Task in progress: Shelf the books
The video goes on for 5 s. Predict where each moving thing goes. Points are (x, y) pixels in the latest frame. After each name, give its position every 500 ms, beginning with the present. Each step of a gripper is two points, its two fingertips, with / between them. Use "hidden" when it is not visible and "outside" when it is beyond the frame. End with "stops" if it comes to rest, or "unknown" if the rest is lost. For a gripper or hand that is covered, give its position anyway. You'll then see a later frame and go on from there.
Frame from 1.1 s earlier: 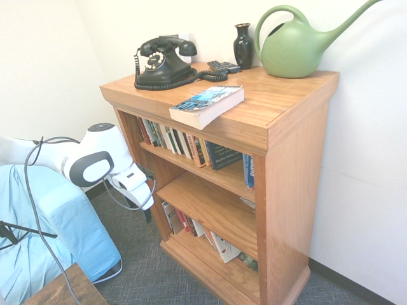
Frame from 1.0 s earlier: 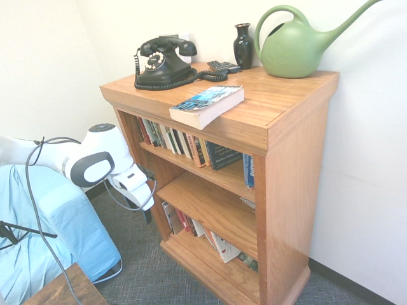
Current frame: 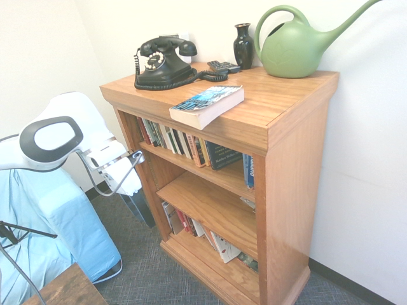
blue paperback book (Darwin's Radio): (207, 105) (207, 105) (207, 105) (207, 105) (207, 105) (207, 105) (208, 105) (209, 105) (209, 103) (196, 105) (157, 129)
gripper: (150, 222)/(142, 218) (142, 175)/(141, 193) (149, 132)/(151, 163) (168, 107)/(170, 138) (188, 103)/(189, 134) (193, 102)/(193, 132) (197, 101)/(197, 132) (200, 107)/(200, 127) (201, 114)/(201, 120) (185, 113)/(185, 119) (144, 159)/(144, 162)

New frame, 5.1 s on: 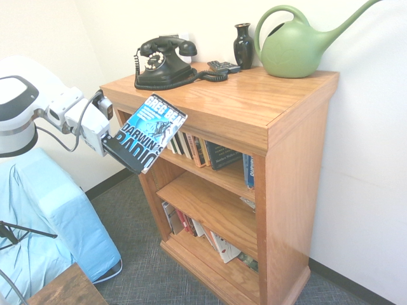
blue paperback book (Darwin's Radio): (149, 133) (154, 161) (173, 176) (192, 172) (205, 170) (212, 170) (217, 167) (219, 159) (218, 157) (220, 156) (221, 155)
gripper: (138, 166)/(138, 168) (144, 196)/(142, 195) (163, 207)/(161, 206) (185, 198)/(182, 196) (199, 199)/(195, 198) (205, 200)/(202, 199) (212, 193)/(209, 192) (215, 186)/(212, 185) (216, 182)/(213, 182) (215, 179)/(212, 179) (215, 178)/(211, 177)

